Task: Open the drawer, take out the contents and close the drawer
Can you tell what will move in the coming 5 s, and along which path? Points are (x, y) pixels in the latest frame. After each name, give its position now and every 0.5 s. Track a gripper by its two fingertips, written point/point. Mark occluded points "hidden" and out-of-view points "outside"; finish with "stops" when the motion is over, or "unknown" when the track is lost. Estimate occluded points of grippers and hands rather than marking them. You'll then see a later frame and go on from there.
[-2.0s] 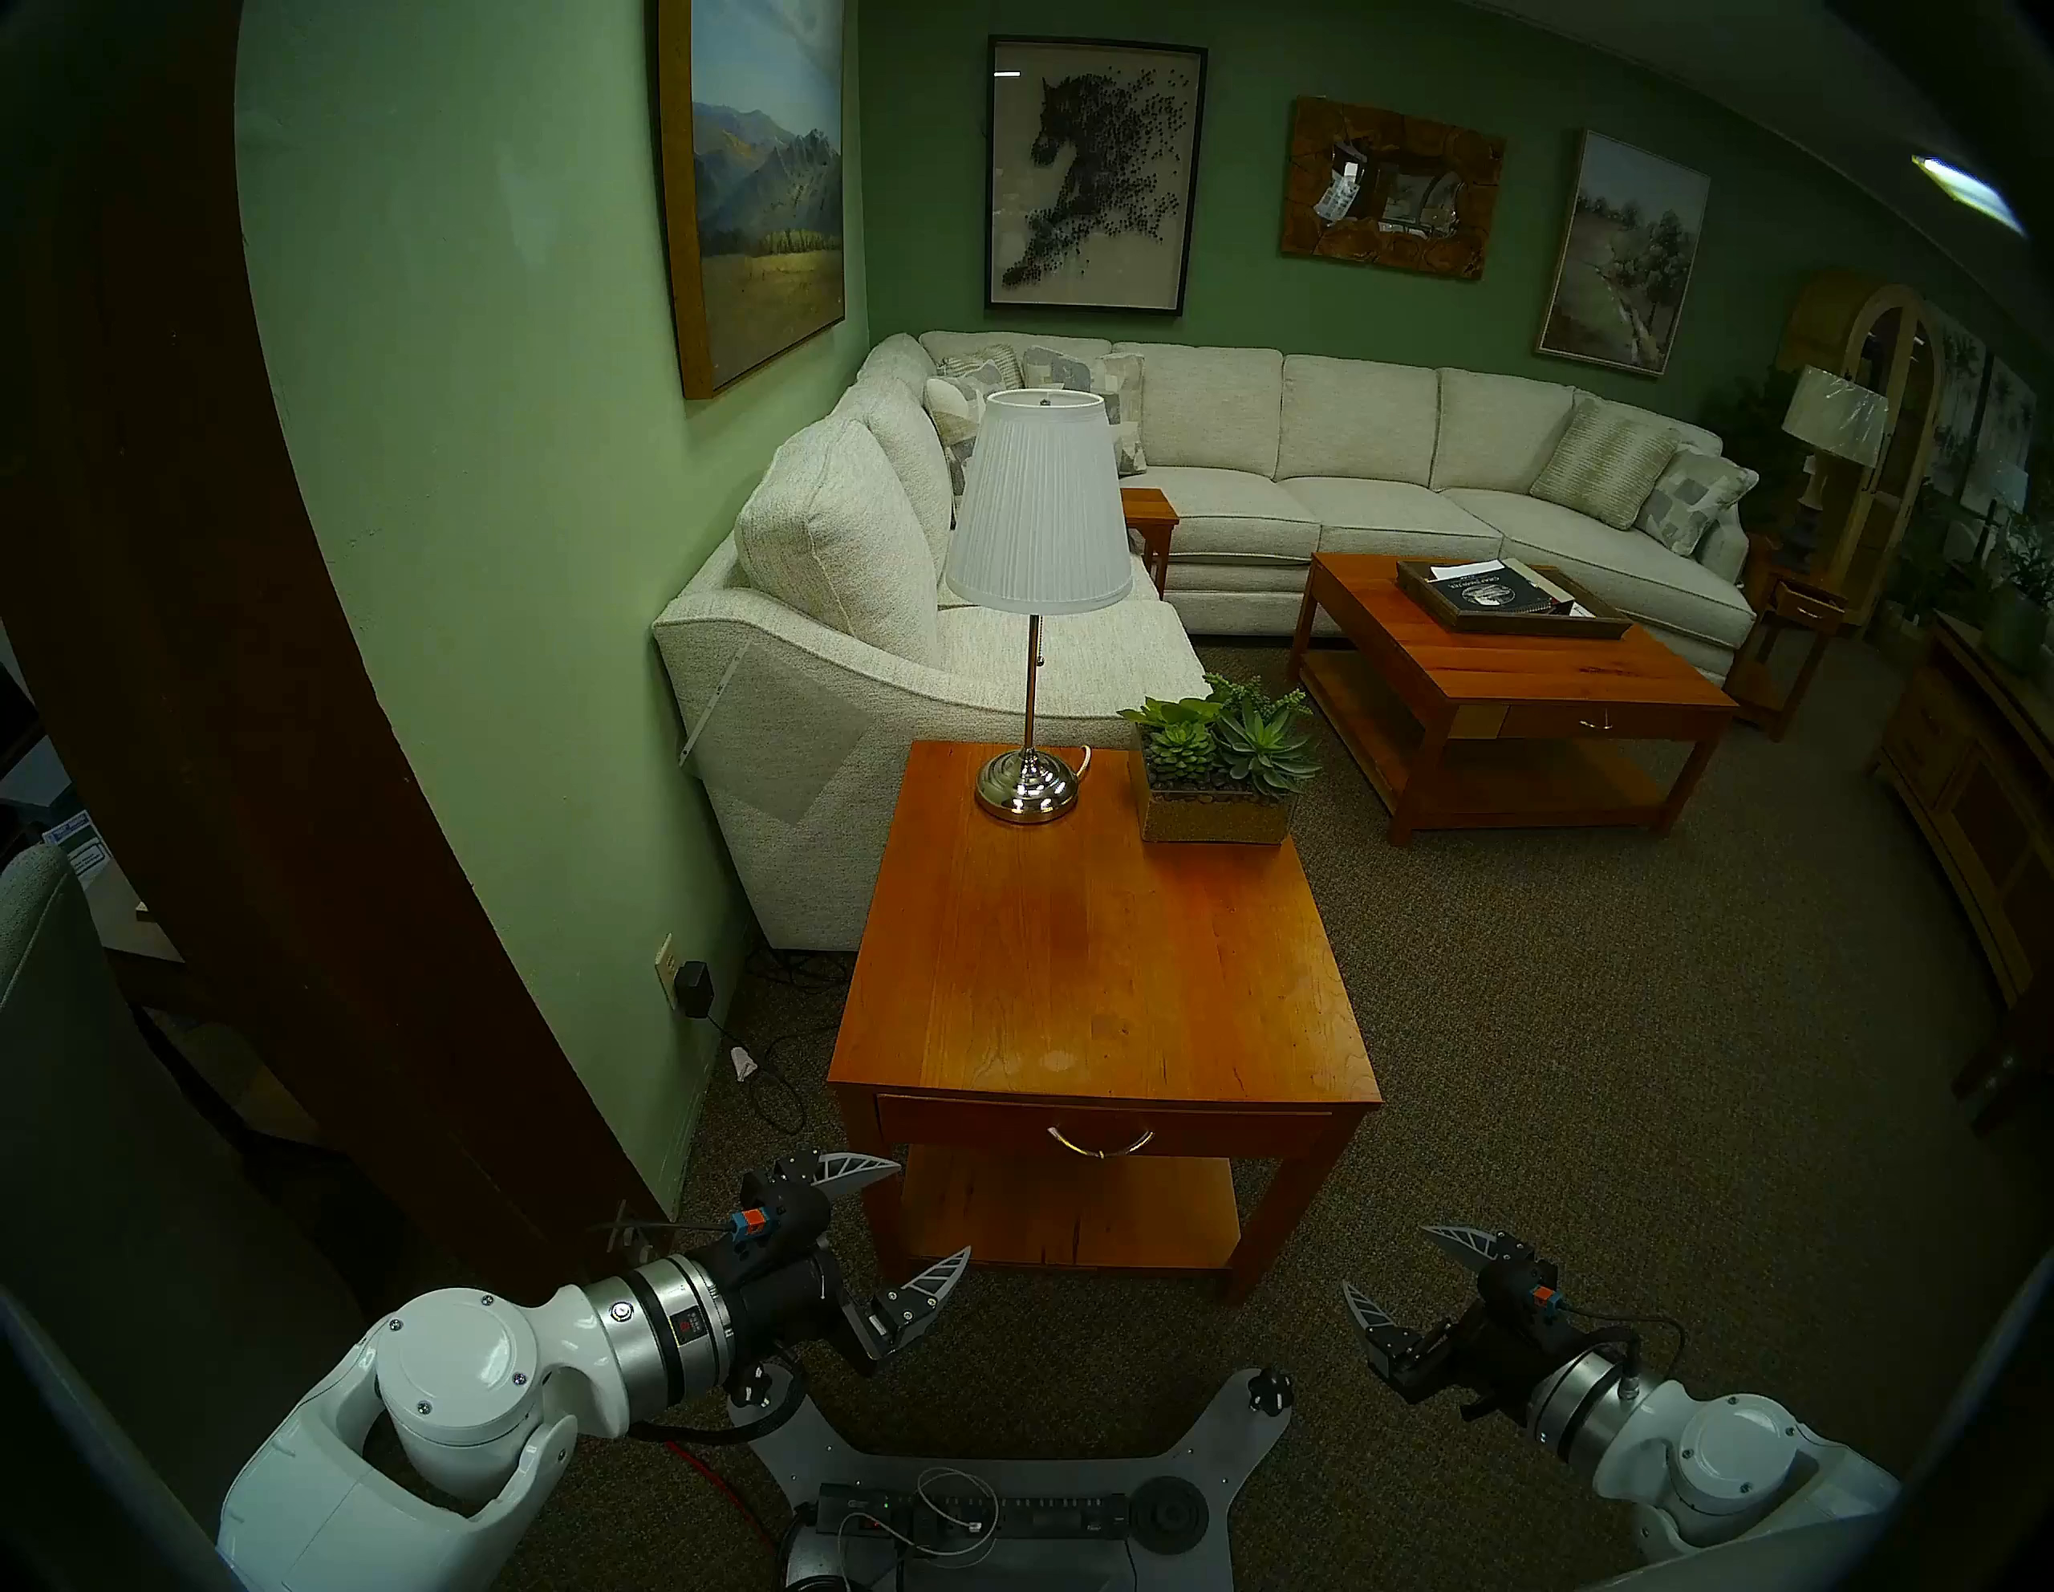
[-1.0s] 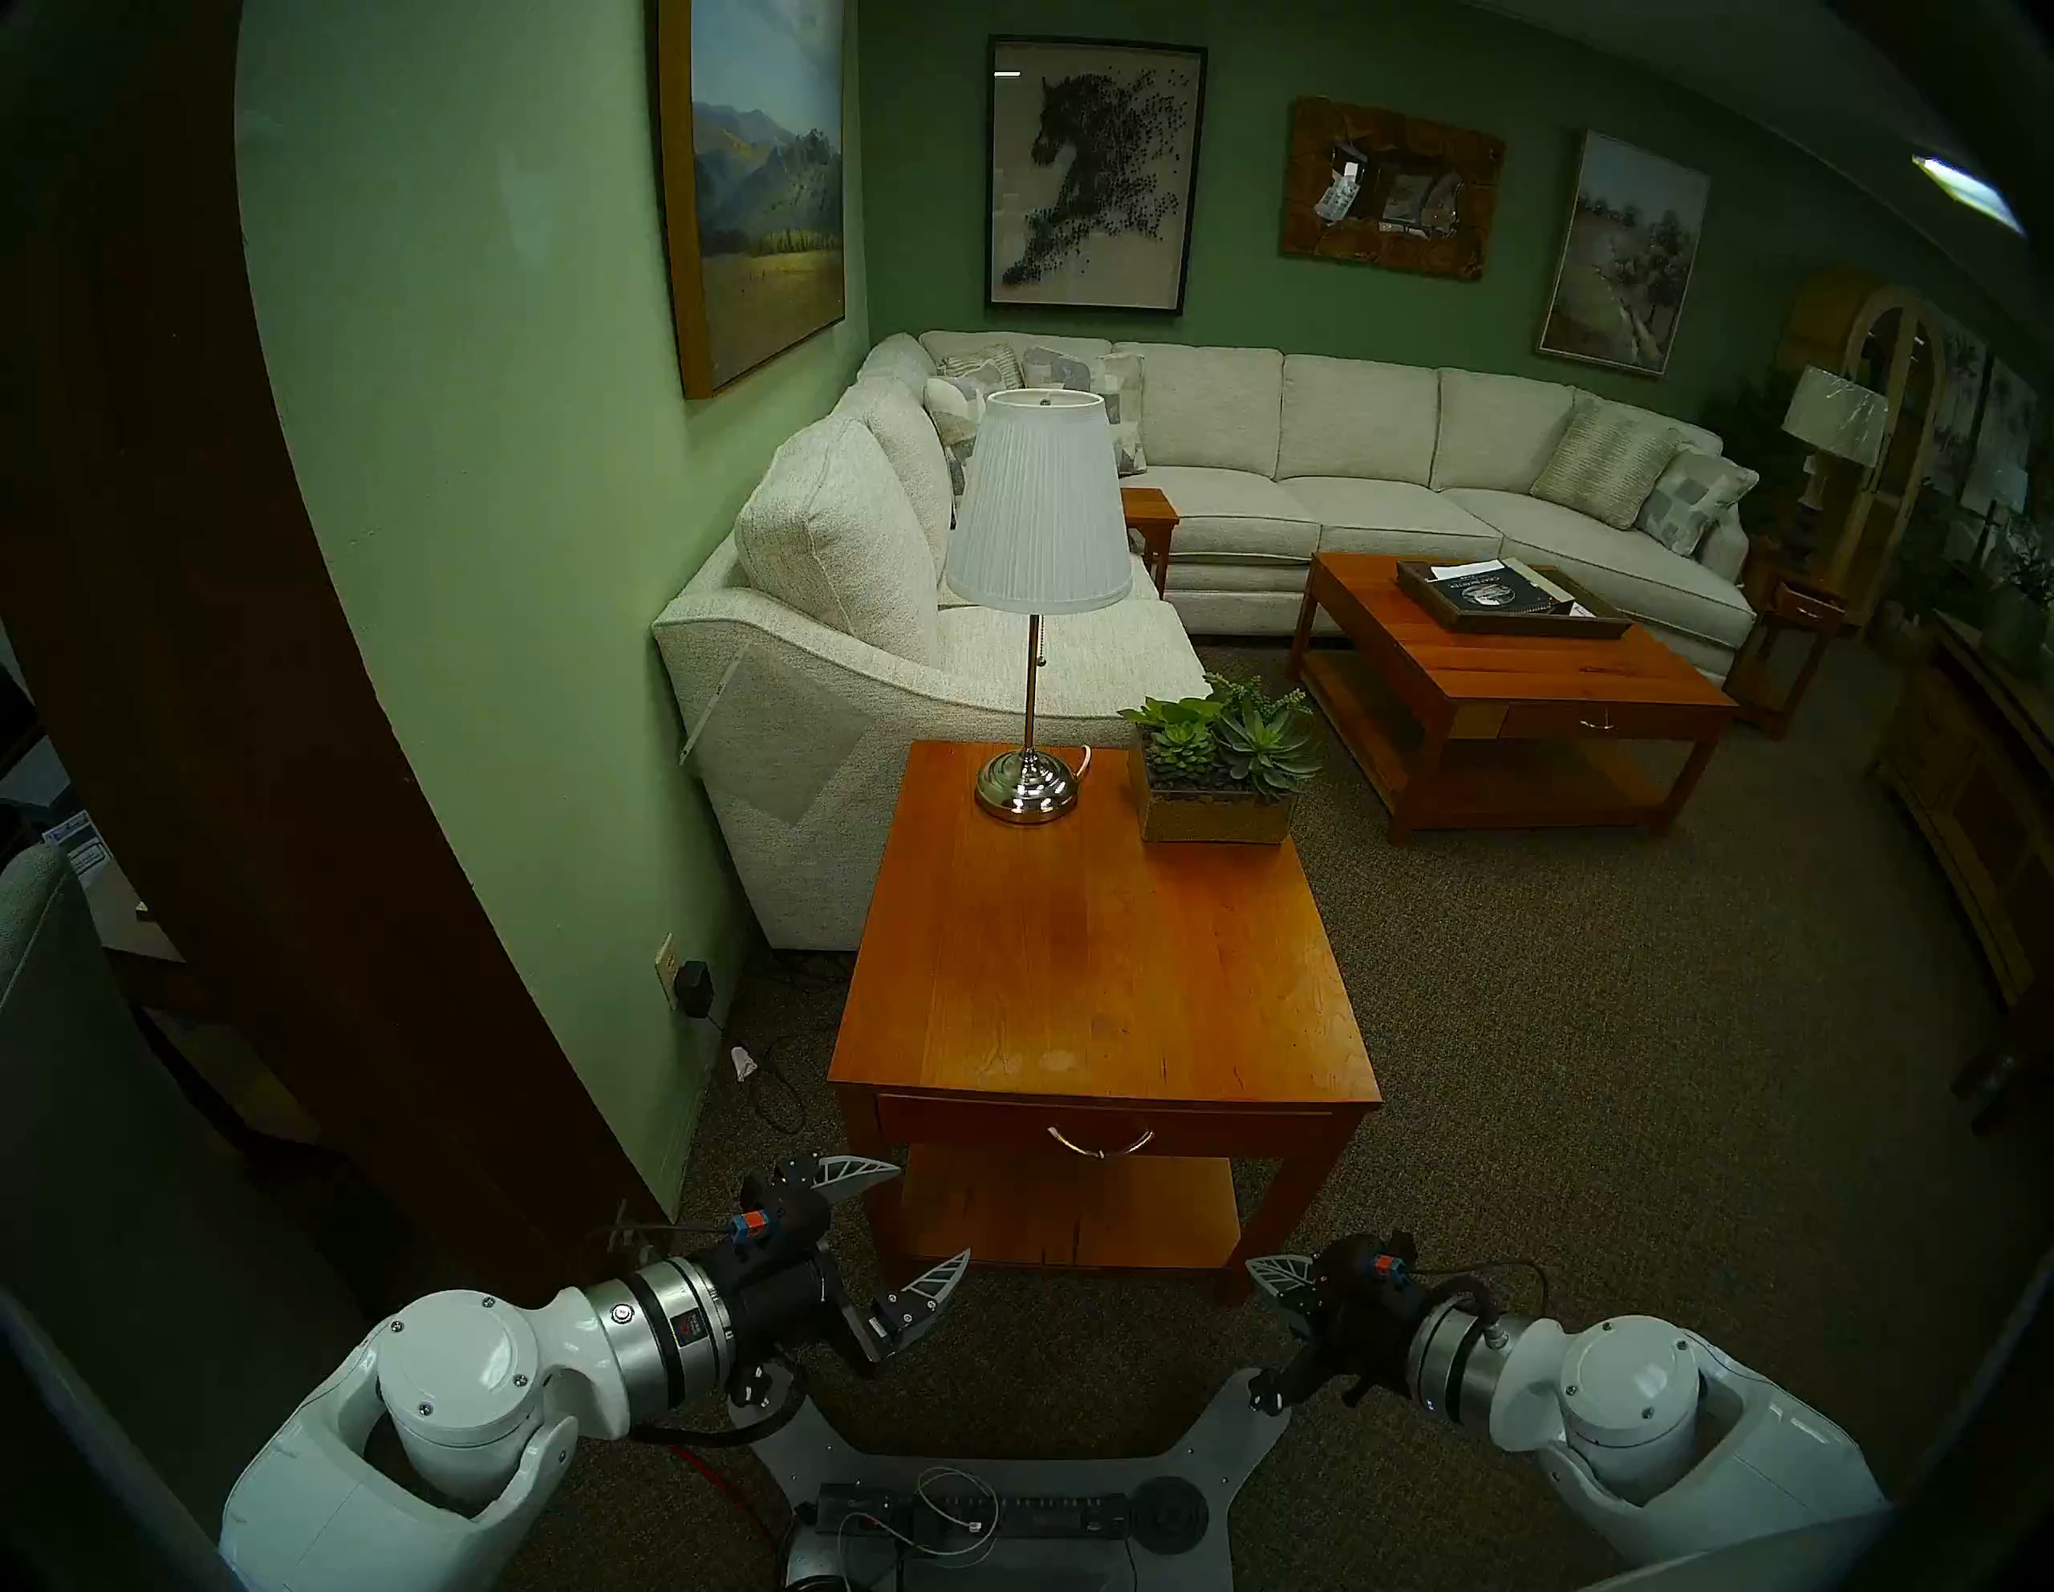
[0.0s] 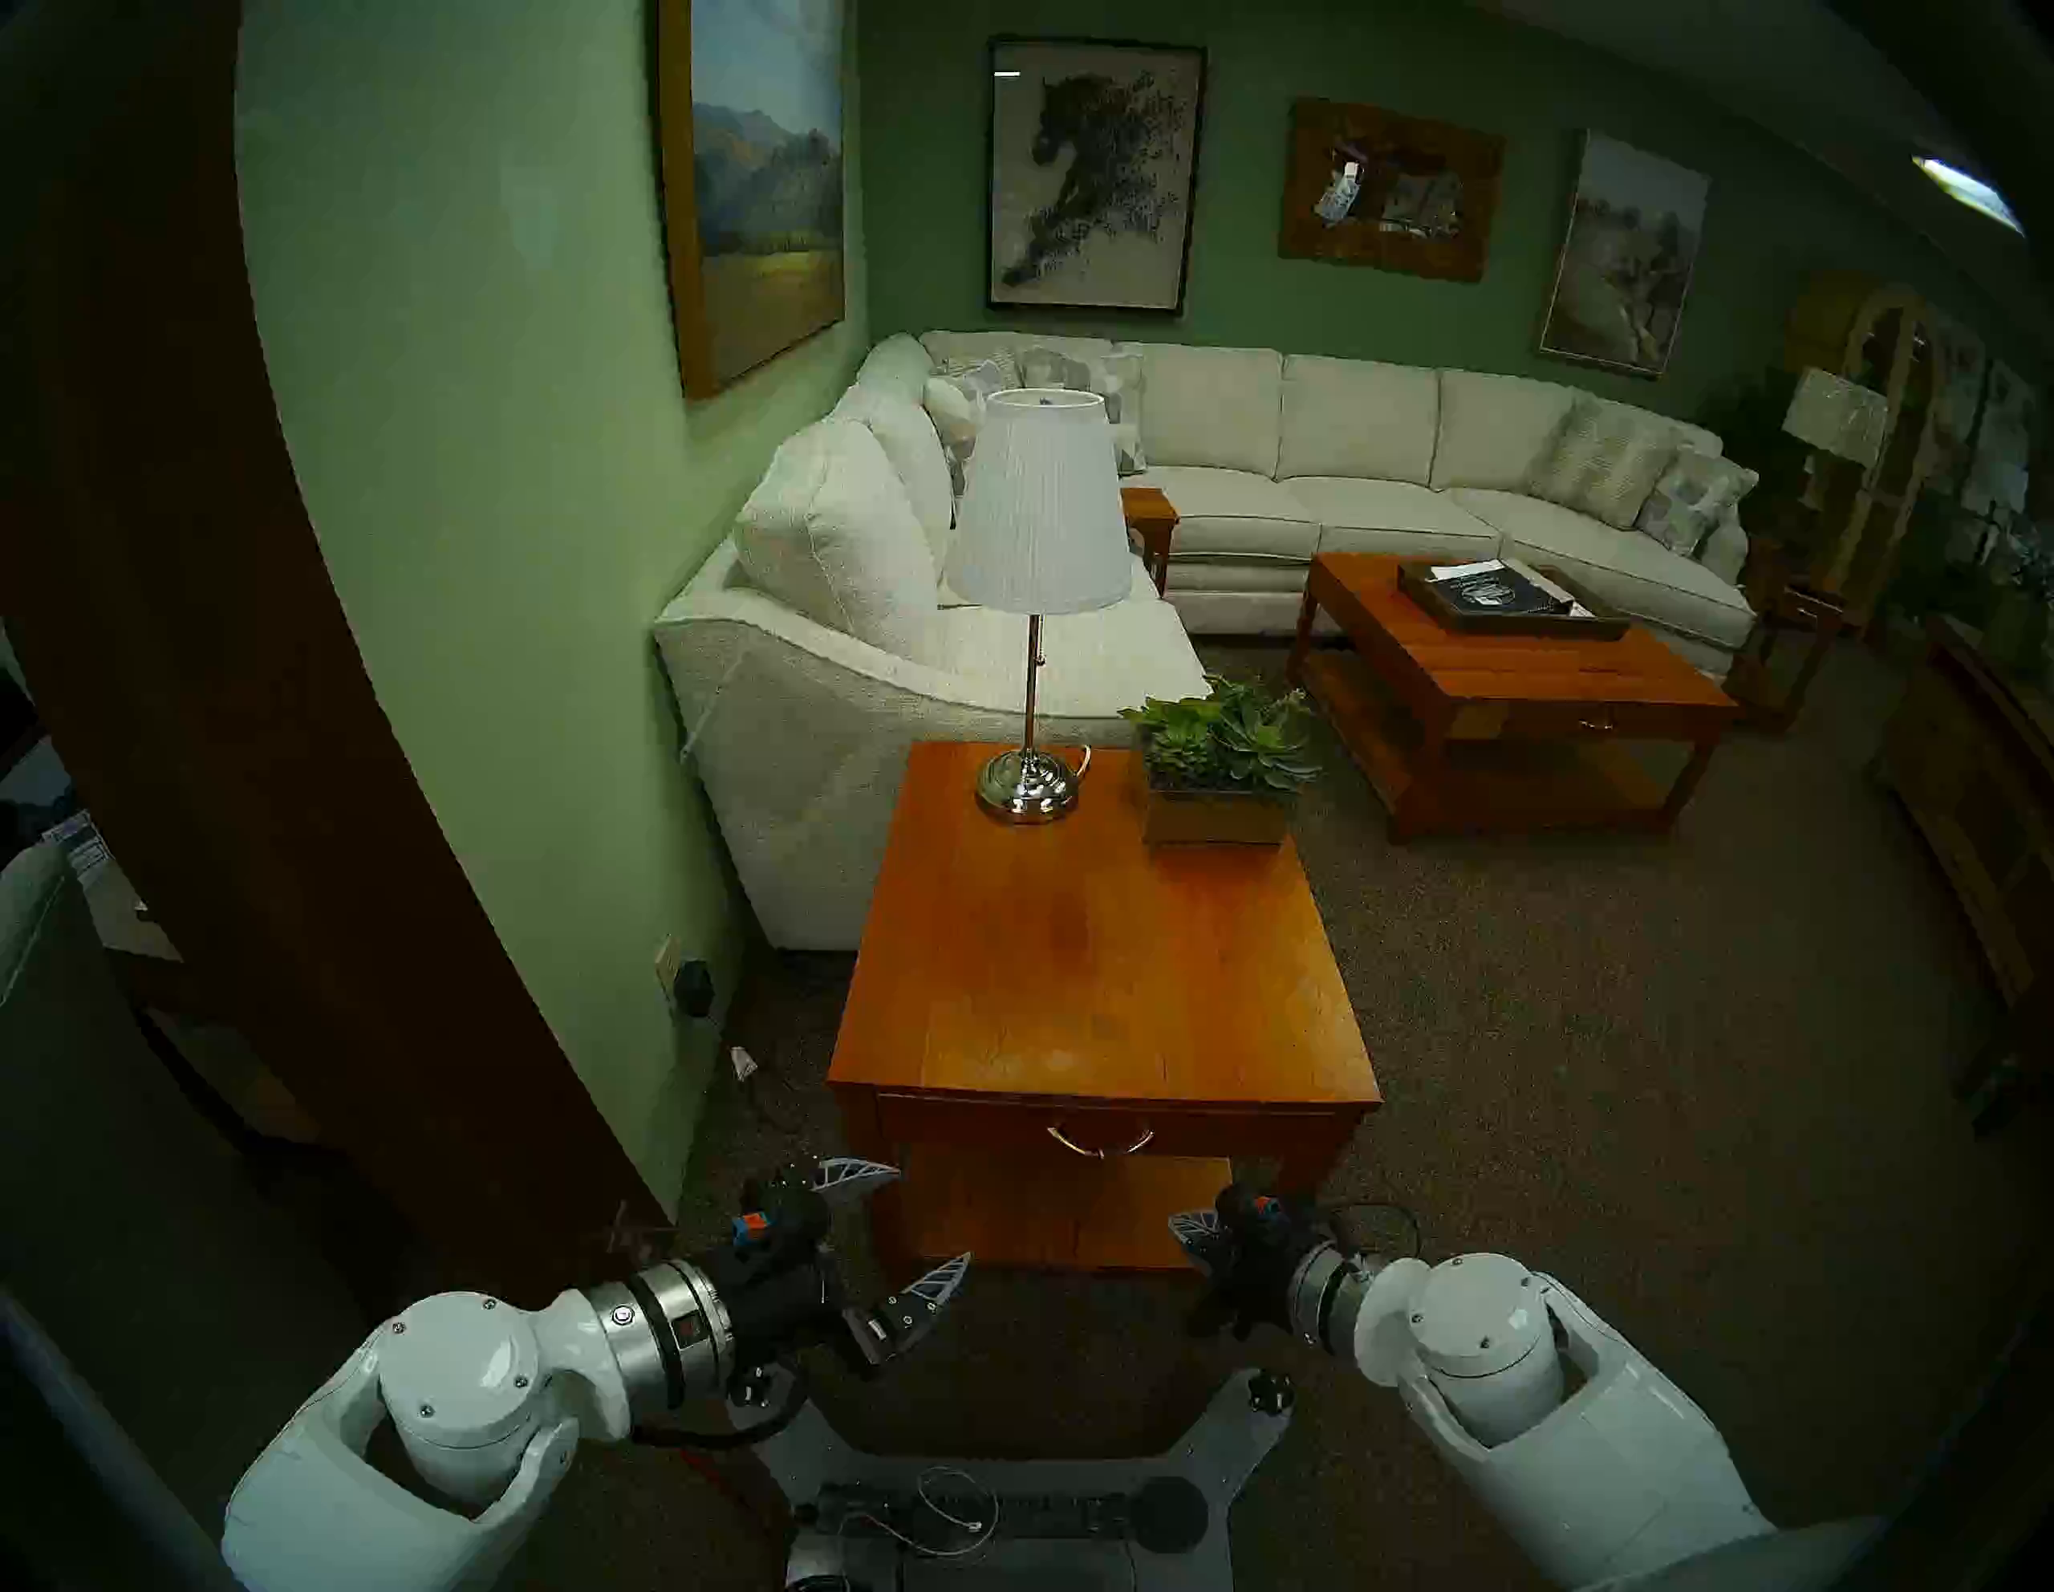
robot's right gripper: (1194, 1220)/(1192, 1222) (1144, 1204)/(1143, 1205) (1124, 1173)/(1122, 1175) (1110, 1146)/(1108, 1147) (1100, 1126)/(1098, 1127) (1093, 1122)/(1092, 1123) (1095, 1121)/(1093, 1122) (1136, 1126)/(1134, 1127) (1140, 1127)/(1139, 1128) (1131, 1128)/(1129, 1129) (1112, 1127)/(1110, 1128)

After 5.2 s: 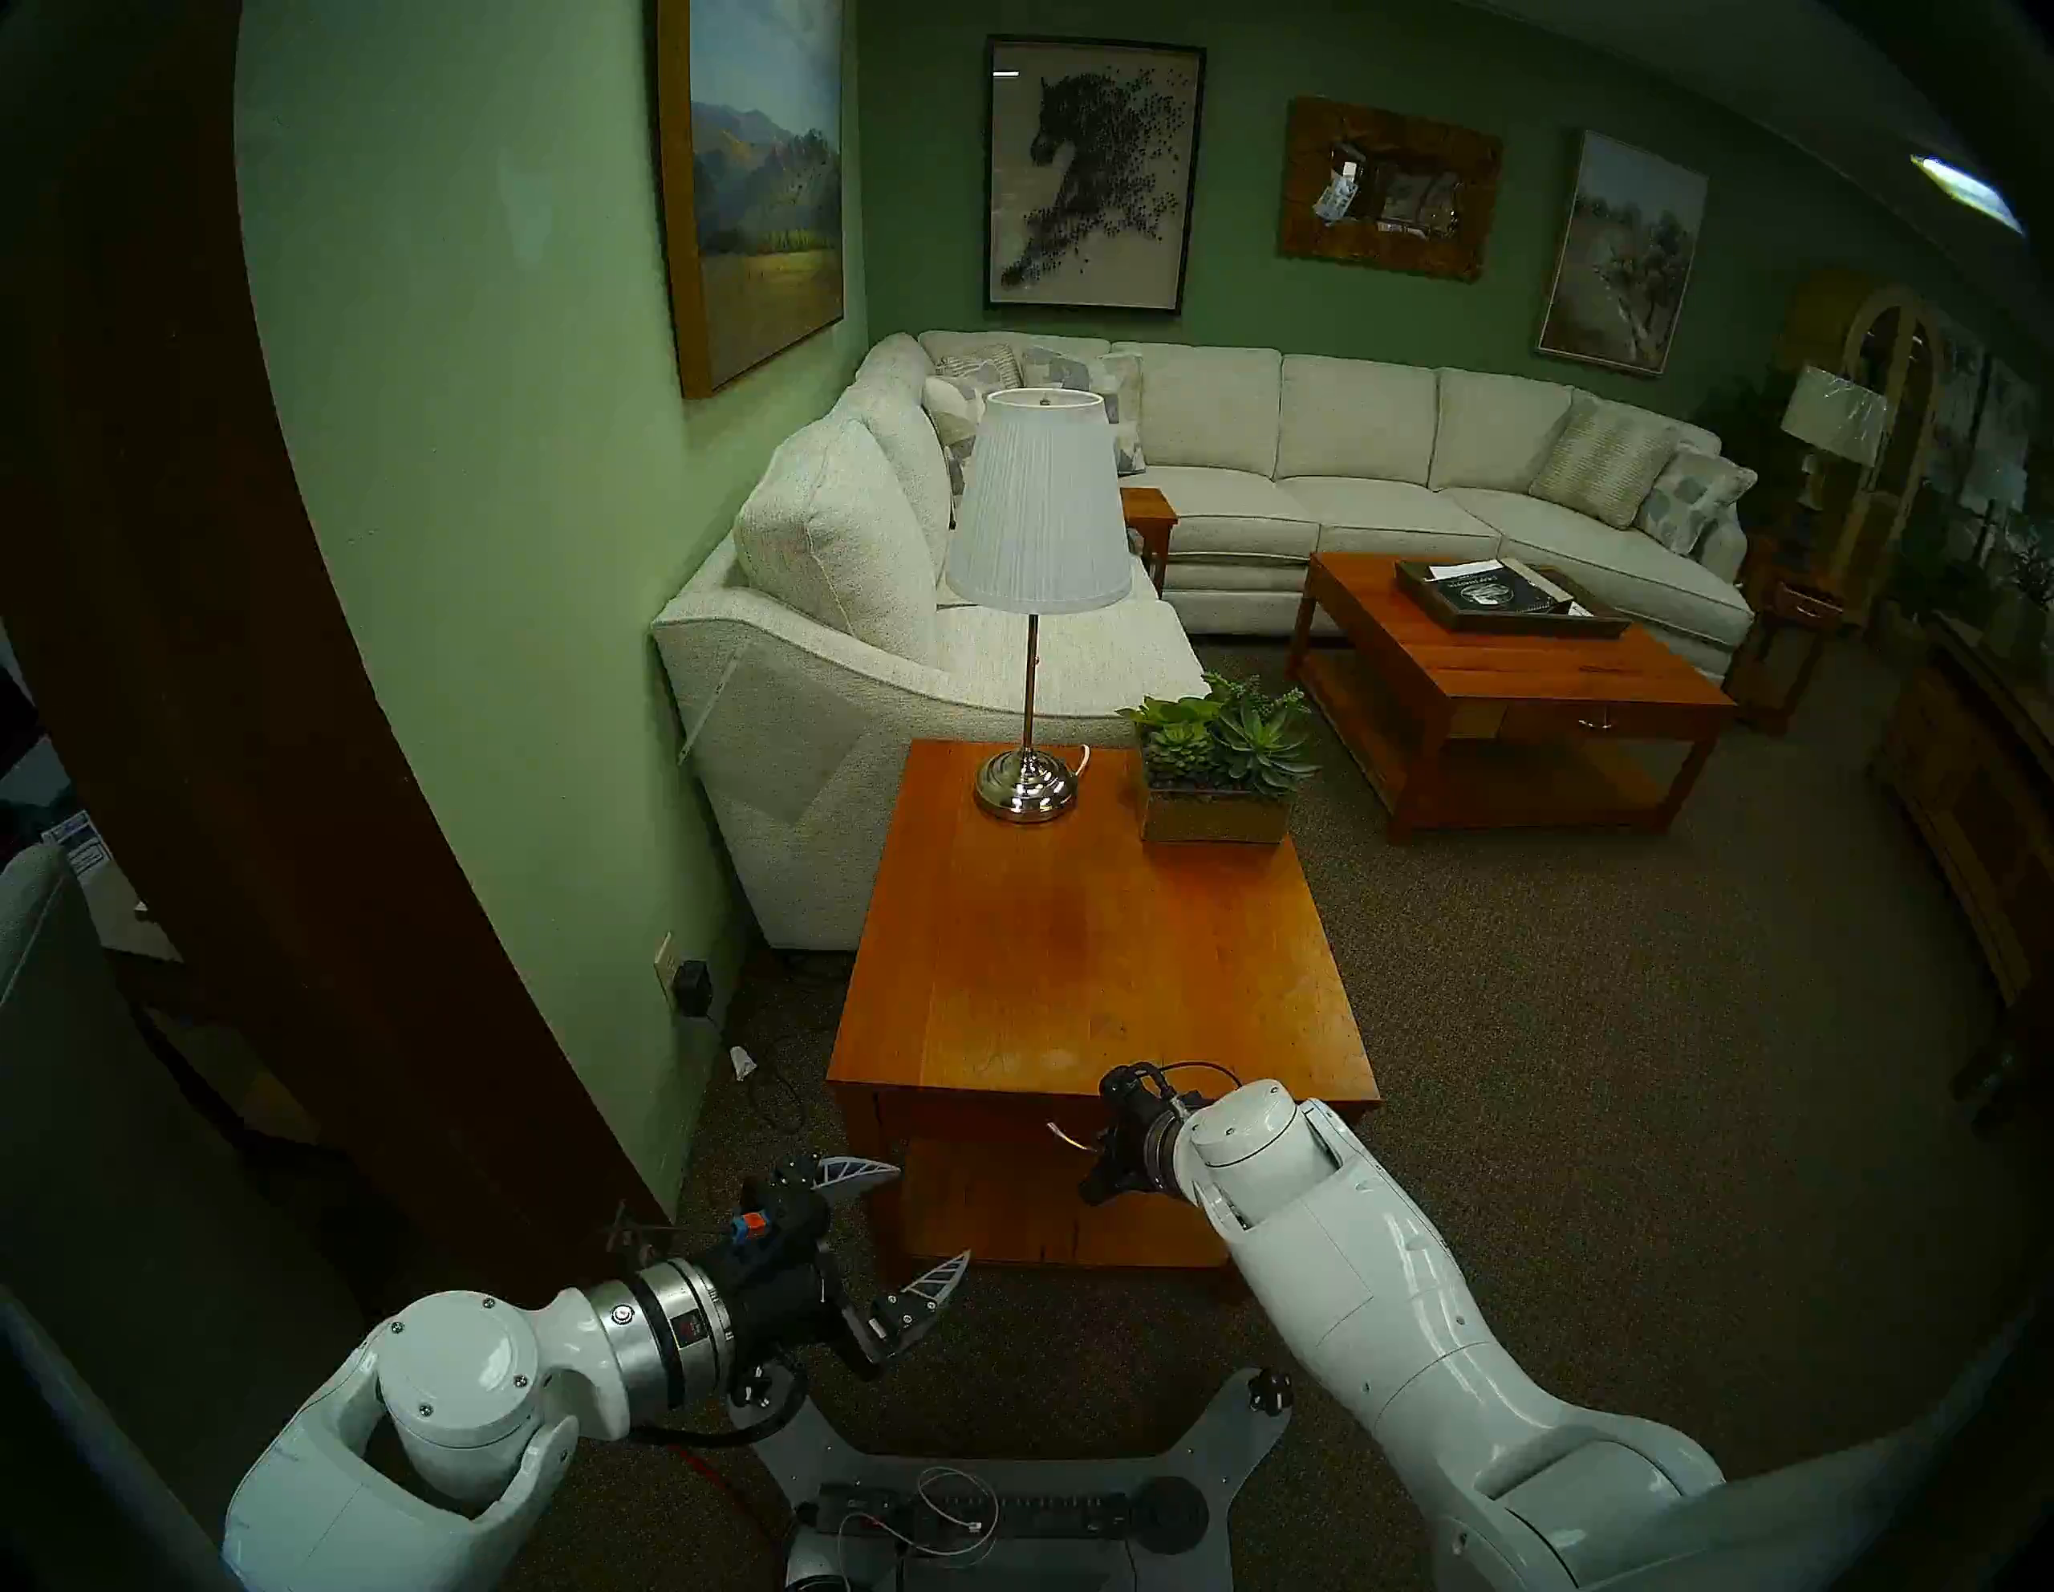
wooden drawer with metal handle: (1104, 1072) (1104, 1072) (1104, 1088) (1104, 1114) (1105, 1160) (1107, 1191) stops
robot's right gripper: (1111, 1128)/(1110, 1129) (1113, 1132)/(1112, 1133) (1116, 1145)/(1115, 1146) (1115, 1192)/(1114, 1193) (1121, 1250)/(1120, 1252) (1154, 1297)/(1152, 1299) (1182, 1248)/(1181, 1250) (1208, 1216)/(1206, 1218) (1199, 1204)/(1197, 1206) (1176, 1170)/(1174, 1171) (1203, 1155)/(1202, 1157)

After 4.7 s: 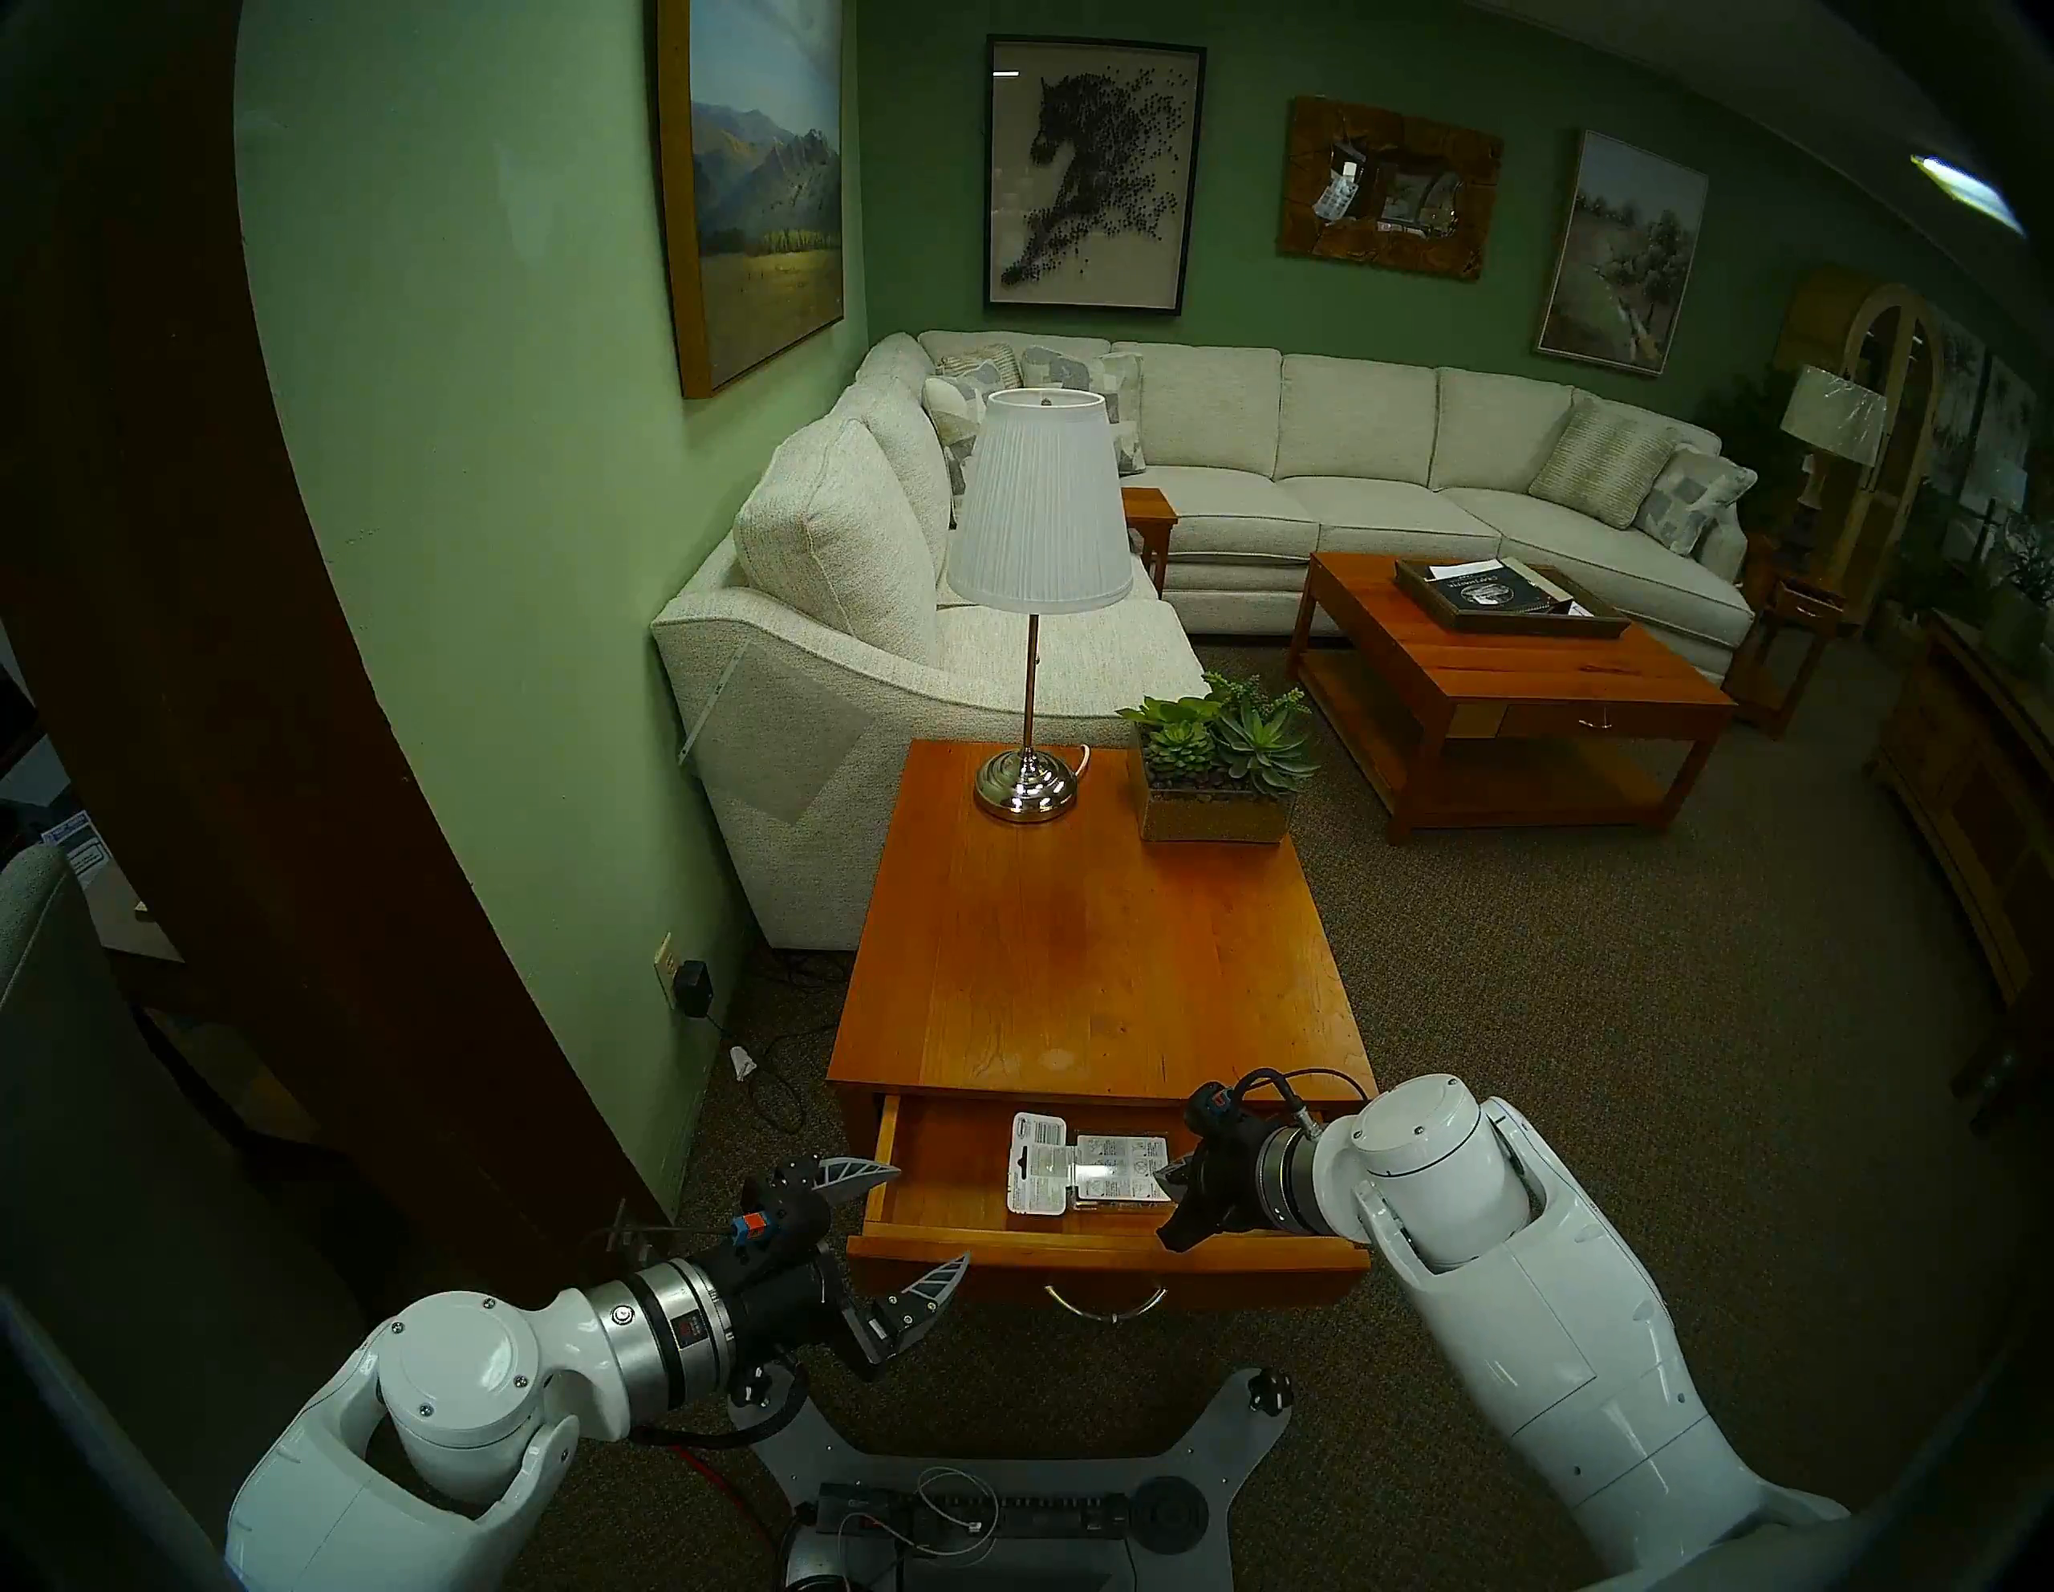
robot's left gripper: (843, 1172)/(908, 1256) (843, 1173)/(909, 1257) (844, 1173)/(909, 1257) (848, 1184)/(913, 1267) (866, 1171)/(934, 1233) (888, 1166)/(961, 1202) (916, 1179)/(990, 1196) (926, 1169)/(1000, 1181) (933, 1140)/(1005, 1155) (938, 1128)/(1006, 1145) (966, 1132)/(1031, 1151)
robot's right gripper: (1178, 1162)/(1176, 1164) (1224, 1175)/(1222, 1177) (1297, 1162)/(1244, 1233) (1324, 1174)/(1267, 1249) stops

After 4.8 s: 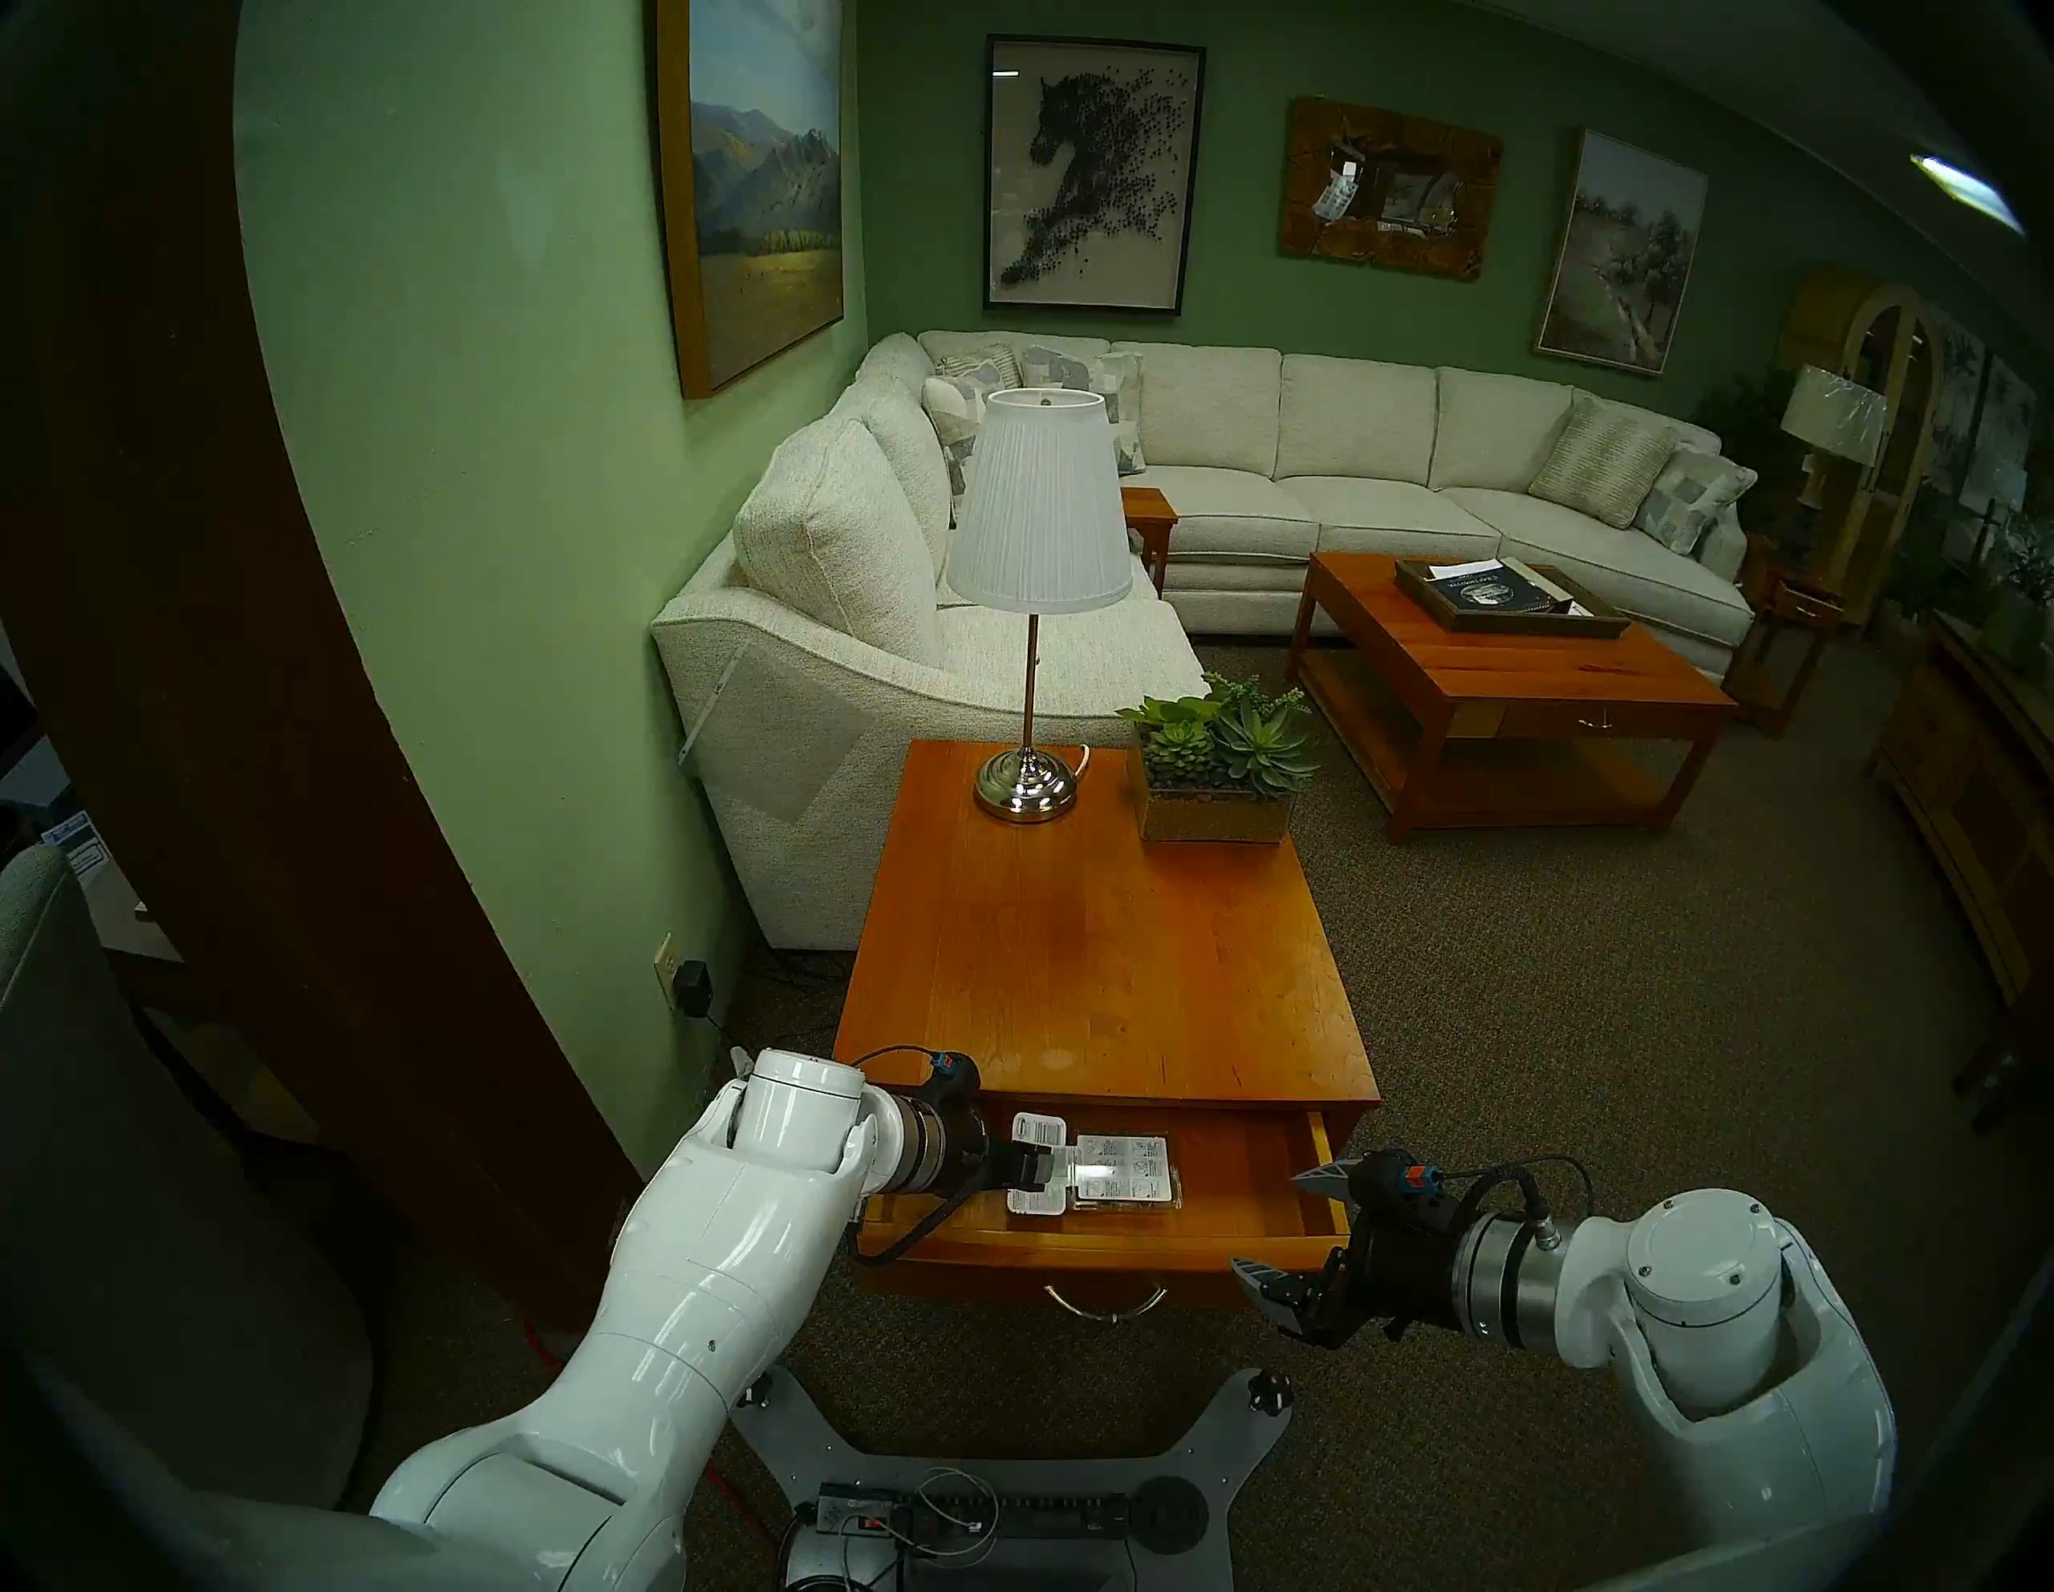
clear plastic package with white label: (1088, 1168) (1099, 1160) (1109, 1151) (1120, 1143) (1158, 1139) (1162, 1075) (1130, 1029) (1106, 1017) stops
robot's left gripper: (951, 1127)/(1018, 1144) (982, 1143)/(1046, 1162) (1046, 1141)/(1049, 1142) (1072, 1108)/(1074, 1109) (1104, 1104)/(1106, 1105) (1104, 1059)/(1106, 1060) (1055, 979)/(1057, 980) (1037, 987)/(1039, 988) (1024, 964)/(1027, 964) (998, 947)/(1061, 958) (963, 911)/(1026, 943)

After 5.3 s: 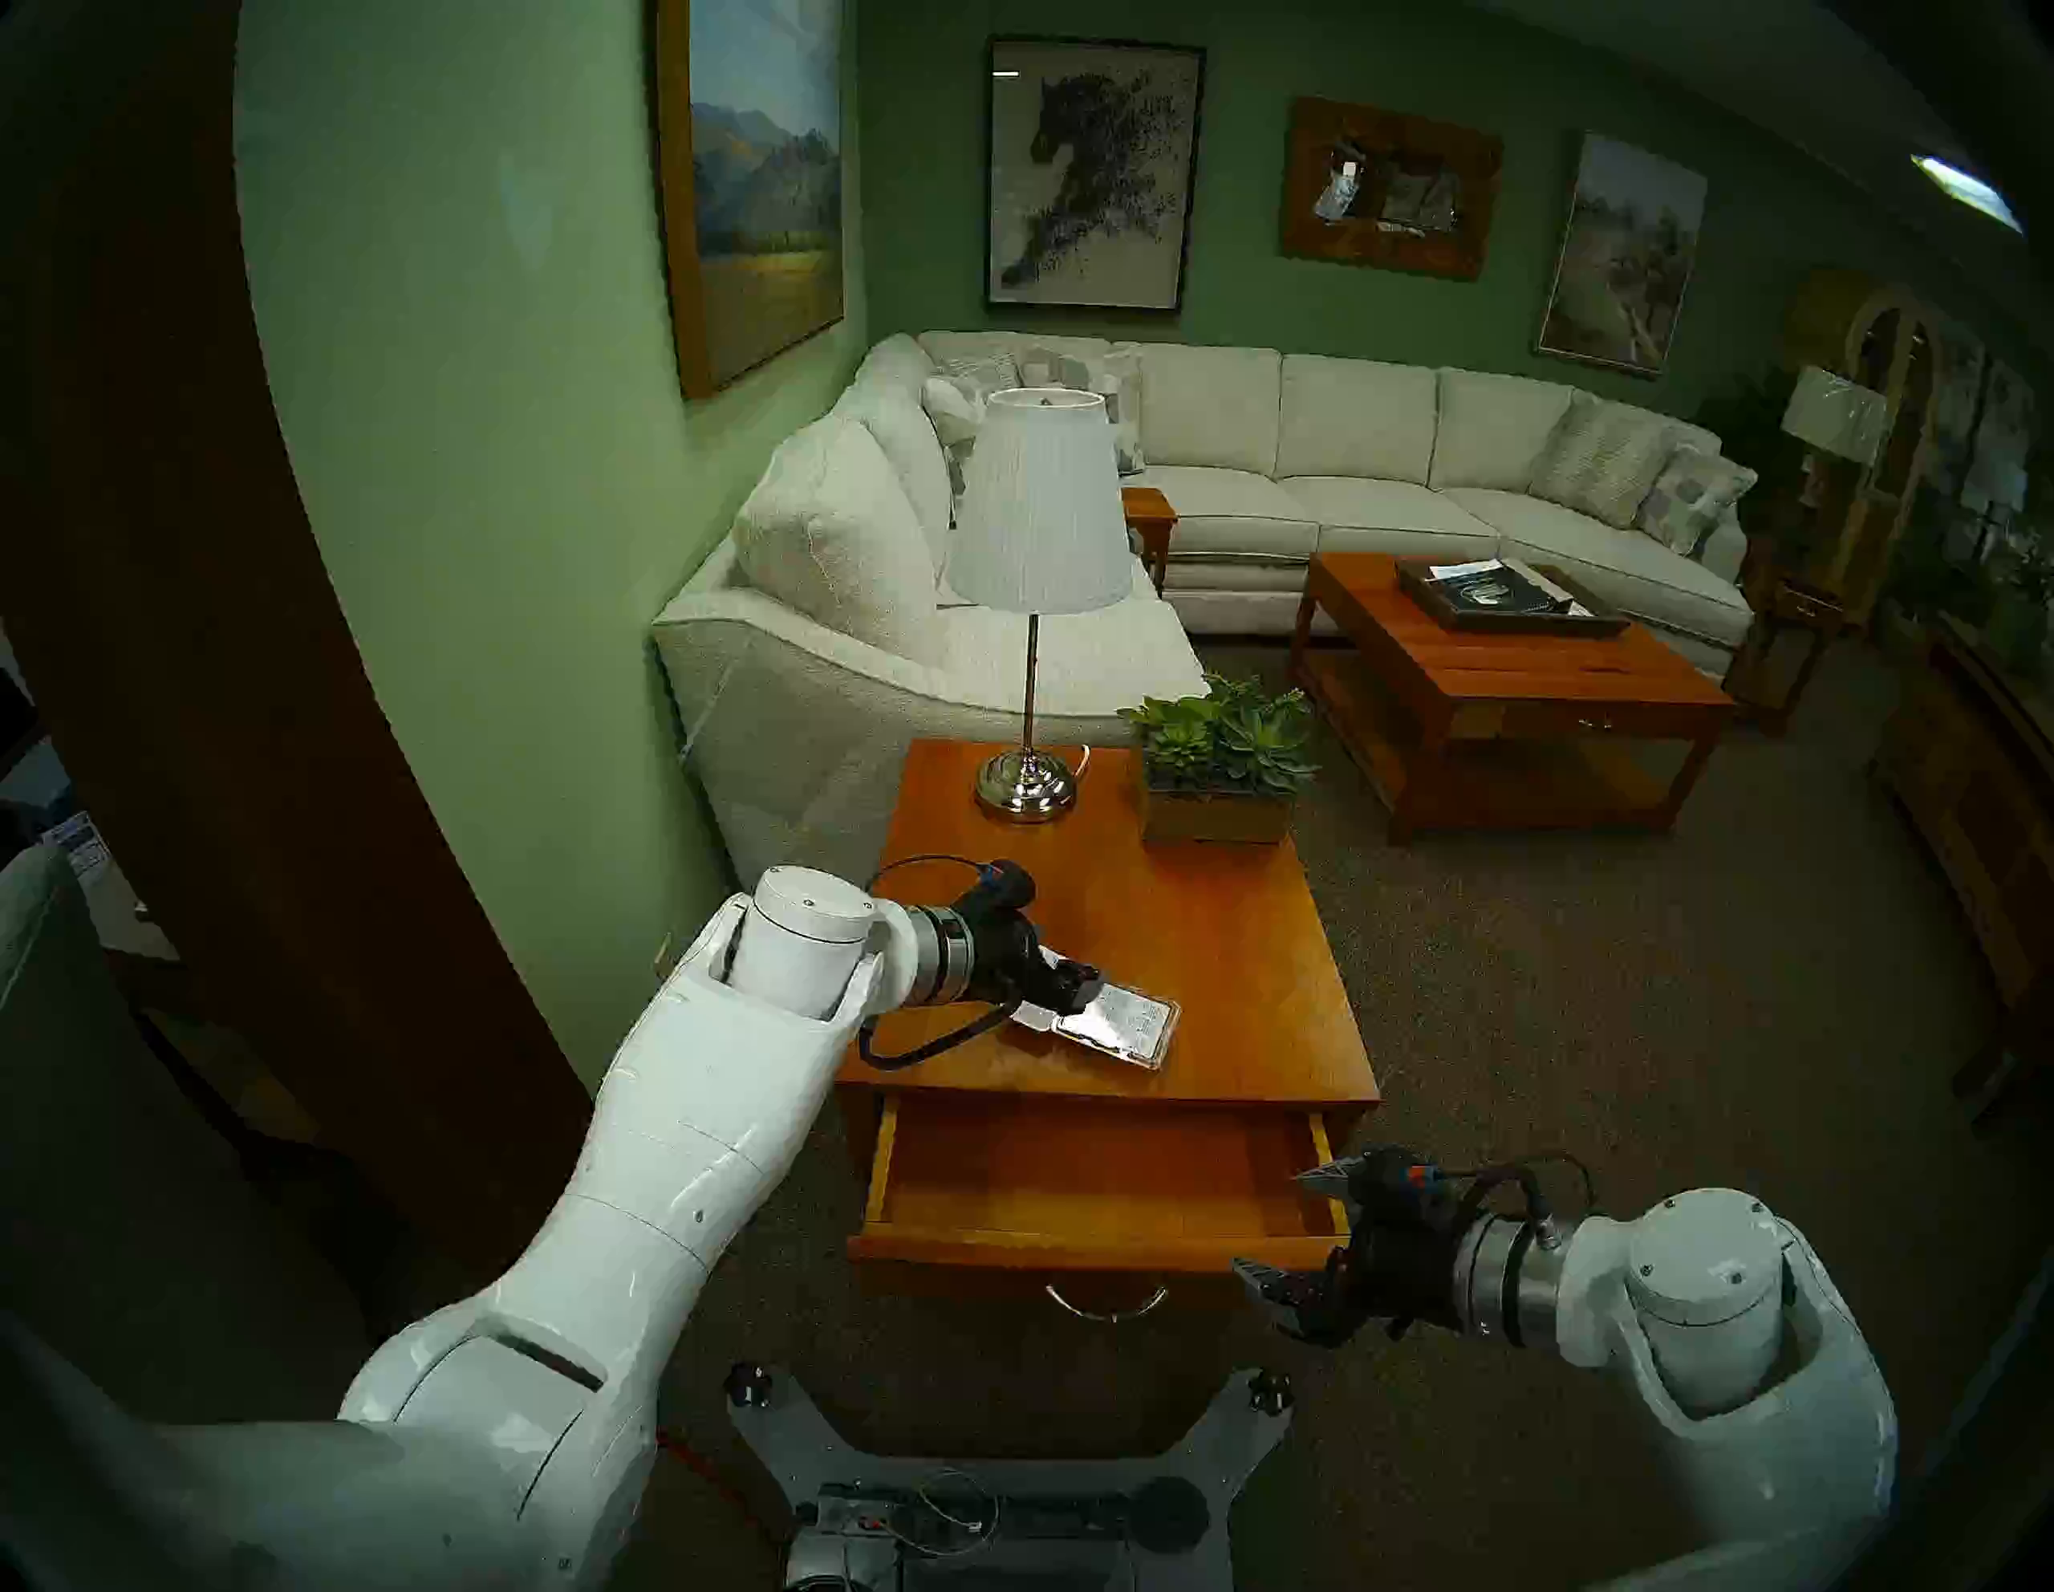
wooden drawer with metal handle: (1107, 1191) (1107, 1191) (1107, 1191) (1107, 1191) (1107, 1191) (1107, 1191) (1107, 1191) (1107, 1188) (1107, 1168) (1106, 1134) (1105, 1099)
robot's left gripper: (1013, 916)/(1072, 959) (1042, 928)/(1095, 986) (971, 1049)/(1015, 1121) (917, 1171)/(949, 1262) (872, 1315)/(890, 1424) (837, 1343)/(878, 1439) (886, 1327)/(941, 1409) (920, 1283)/(983, 1350) (957, 1239)/(1021, 1304) (951, 1185)/(1015, 1243) (927, 1124)/(990, 1174)

